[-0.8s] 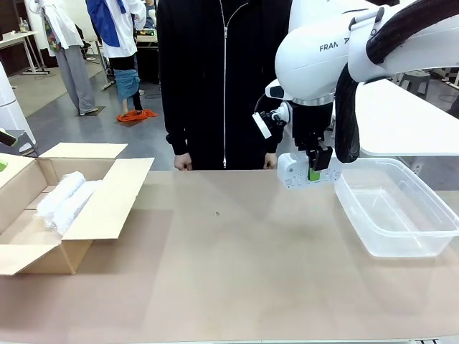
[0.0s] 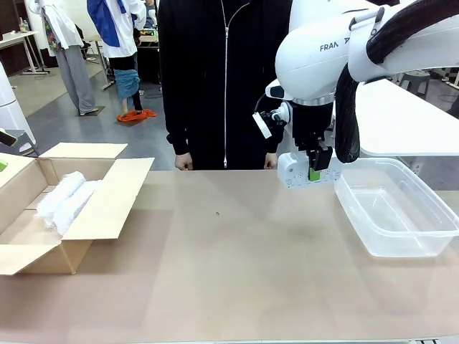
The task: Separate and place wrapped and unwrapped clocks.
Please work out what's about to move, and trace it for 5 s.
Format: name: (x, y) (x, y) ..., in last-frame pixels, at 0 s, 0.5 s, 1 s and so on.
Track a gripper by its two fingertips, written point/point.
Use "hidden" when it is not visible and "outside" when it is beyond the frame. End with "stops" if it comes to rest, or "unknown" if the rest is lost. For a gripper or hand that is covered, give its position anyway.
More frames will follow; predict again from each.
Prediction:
white rectangular clock: (309, 170) (309, 170) (311, 169) (320, 166) (338, 162) (366, 162) (381, 166) (383, 174) (383, 184) (383, 194) (384, 196)
robot's right gripper: (306, 167)/(314, 179) (306, 167)/(314, 179) (306, 167)/(314, 179) (319, 165)/(317, 176) (343, 162)/(336, 171) (374, 162)/(363, 168) (394, 169)/(379, 172) (387, 175)/(372, 176) (385, 184)/(370, 185) (386, 196)/(372, 199) (390, 193)/(370, 198)

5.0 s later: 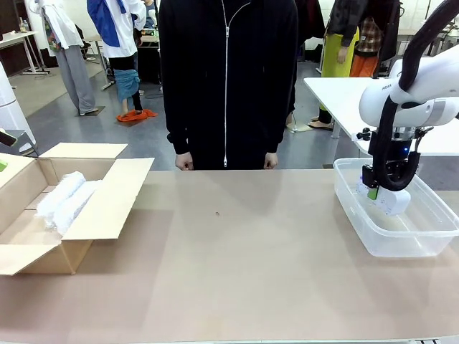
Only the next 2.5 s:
white rectangular clock: (384, 196) (385, 205) stops
robot's right gripper: (390, 193)/(370, 198) (394, 192)/(369, 197) (402, 177)/(376, 183) (409, 156)/(382, 164) stops

